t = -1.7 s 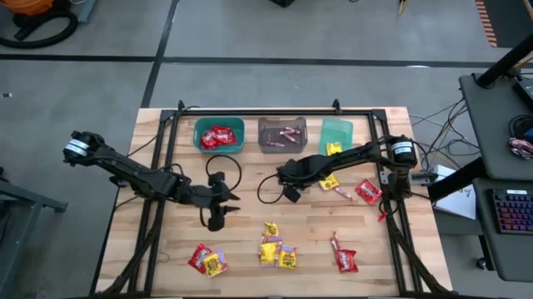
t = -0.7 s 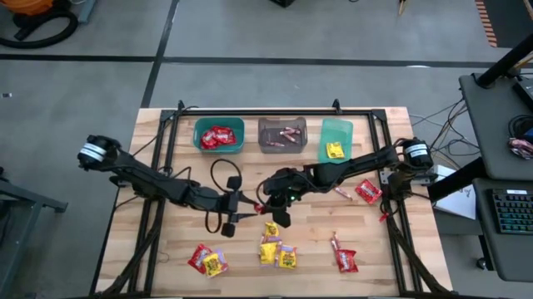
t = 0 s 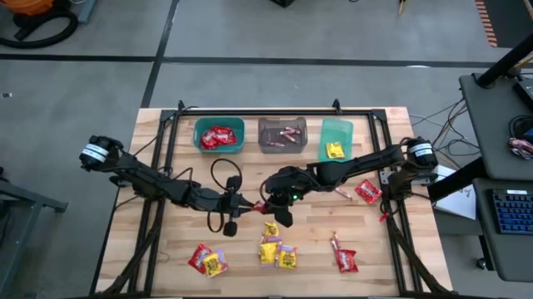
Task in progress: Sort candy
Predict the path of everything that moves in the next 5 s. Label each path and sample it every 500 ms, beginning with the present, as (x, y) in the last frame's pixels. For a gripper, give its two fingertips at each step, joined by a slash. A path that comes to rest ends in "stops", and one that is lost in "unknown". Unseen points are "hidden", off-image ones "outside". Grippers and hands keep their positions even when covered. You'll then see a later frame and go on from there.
red candy packet: (260, 207) (253, 196) (248, 188) (246, 185) (247, 186) (254, 187) (256, 184) hidden hidden hidden hidden
robot's left gripper: (258, 208)/(258, 208) (254, 200)/(254, 200) (245, 190)/(245, 190) (242, 186)/(242, 186) (234, 183)/(234, 183) (228, 191)/(228, 193) (235, 183)/(234, 195) (252, 181)/(254, 193) (258, 183)/(259, 186) (242, 156)/(243, 158) (216, 131)/(217, 131)
robot's right gripper: (262, 211)/(262, 208) (264, 199)/(265, 186) (254, 197)/(254, 184) (249, 187)/(249, 186) (249, 189)/(249, 188) (261, 193)/(261, 193) (257, 188)/(257, 188) (257, 189)/(257, 188) (257, 190)/(258, 187) (264, 183)/(266, 175) (265, 182)/(268, 173)

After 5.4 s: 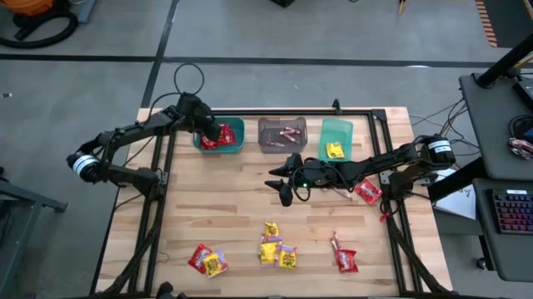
yellow candy packet: (327, 180) (327, 180) (327, 180) (327, 180) hidden hidden (272, 212) (272, 212) (273, 212) (274, 211) (273, 204)
robot's left gripper: (214, 126)/(217, 127) (215, 125)/(218, 128) (226, 147)/(228, 152) (229, 155)/(232, 160) (236, 157)/(238, 162) (254, 178)/(254, 184) (256, 201)/(254, 207) (263, 204)/(262, 207) stops
robot's right gripper: (265, 182)/(269, 173) (281, 179)/(287, 172) (316, 184)/(324, 178) (318, 185)/(325, 180) (316, 181)/(316, 181) (279, 191)/(279, 191) (285, 202)/(285, 202) (283, 213)/(283, 211) (279, 210)/(282, 199) (276, 212)/(280, 202) (273, 207)/(274, 206)

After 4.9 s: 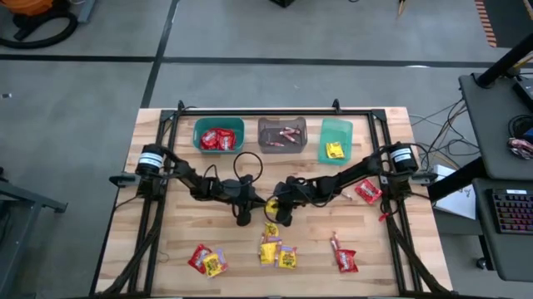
yellow candy packet: (273, 207) (271, 193) (269, 179) (267, 168) (263, 169) (261, 175) (262, 182) (261, 181) hidden hidden hidden
robot's left gripper: (265, 203)/(265, 204) (253, 189)/(253, 191) (249, 171)/(250, 174) (264, 163)/(265, 175) (263, 166)/(264, 169) (260, 176)/(260, 176) (261, 181)/(261, 181) (261, 182)/(261, 182) (252, 165)/(254, 170) (248, 162)/(250, 168) (243, 188)/(245, 193)
robot's right gripper: (274, 208)/(274, 206) (279, 181)/(279, 181) (294, 146)/(294, 145) (269, 165)/(269, 164) (266, 166)/(267, 165) (265, 184)/(267, 176) (267, 188)/(269, 179) (267, 184)/(267, 183) (302, 145)/(302, 145) (339, 135)/(341, 135) (323, 138)/(328, 135)

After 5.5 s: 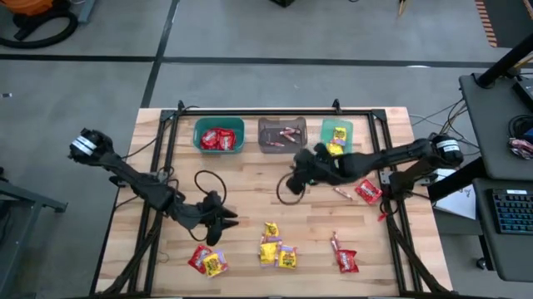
red candy packet: (201, 258) (201, 258) (201, 258) hidden (202, 257) (209, 250) (208, 244) (208, 241) (211, 233) (221, 213) (232, 195)
robot's left gripper: (237, 216)/(238, 222) (246, 223)/(247, 229) (236, 231)/(238, 238) (203, 249)/(204, 257) (199, 250)/(198, 258) (202, 234)/(203, 241) (207, 232)/(206, 239) (207, 233)/(207, 237) (208, 232)/(208, 232) (219, 210)/(219, 210) (224, 162)/(224, 162)
robot's right gripper: (290, 167)/(294, 162) (268, 172)/(269, 169) (272, 177)/(273, 174) (282, 192)/(284, 188) (282, 197)/(284, 190) stops

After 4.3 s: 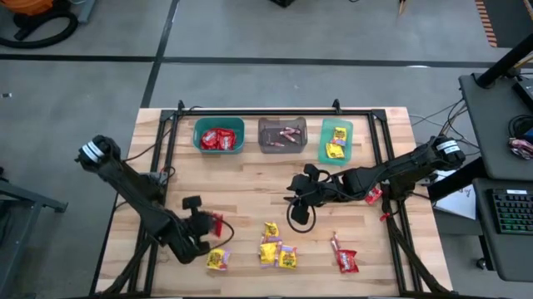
red candy packet: (214, 225) (232, 195) (232, 194) (233, 193) (233, 187) (233, 174) (233, 161) (216, 141) hidden (204, 129) (204, 129)
robot's left gripper: (215, 222)/(215, 222) (224, 181)/(224, 181) (230, 193)/(230, 193) (229, 187)/(230, 194) (229, 187)/(230, 195) (232, 189)/(232, 189) (230, 163)/(230, 164) (208, 128)/(208, 128) (207, 130)/(210, 132) (236, 164)/(237, 167) (242, 187)/(243, 191)
robot's right gripper: (285, 198)/(287, 190) (284, 199)/(287, 191) (284, 199)/(286, 191) (284, 199)/(286, 191) (284, 199)/(286, 191) (283, 199)/(285, 192) (284, 200)/(286, 192) (282, 200)/(284, 192) (281, 200)/(284, 192) (283, 205)/(286, 199) (332, 200)/(337, 196)

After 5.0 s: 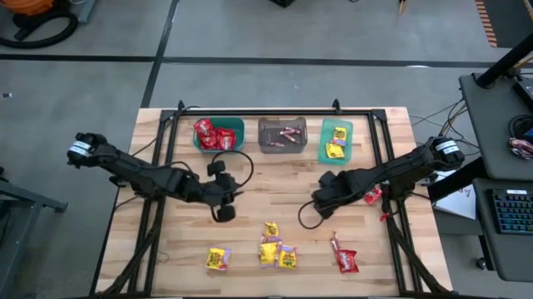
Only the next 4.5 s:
robot's left gripper: (242, 187)/(243, 191) (244, 180)/(245, 184) (245, 194)/(245, 199) (244, 191)/(245, 196) (244, 191)/(244, 195) (241, 191)/(241, 195) (236, 194)/(237, 198) (221, 223)/(221, 229) (210, 239)/(210, 251) (214, 243)/(214, 254)
robot's right gripper: (332, 200)/(337, 196) (342, 192)/(346, 186) (338, 196)/(339, 195) (306, 189)/(306, 189) (270, 129)/(271, 129) (271, 127)/(272, 126) (272, 130)/(277, 124) (279, 167)/(281, 159) (280, 181)/(281, 173) (280, 187)/(281, 180)

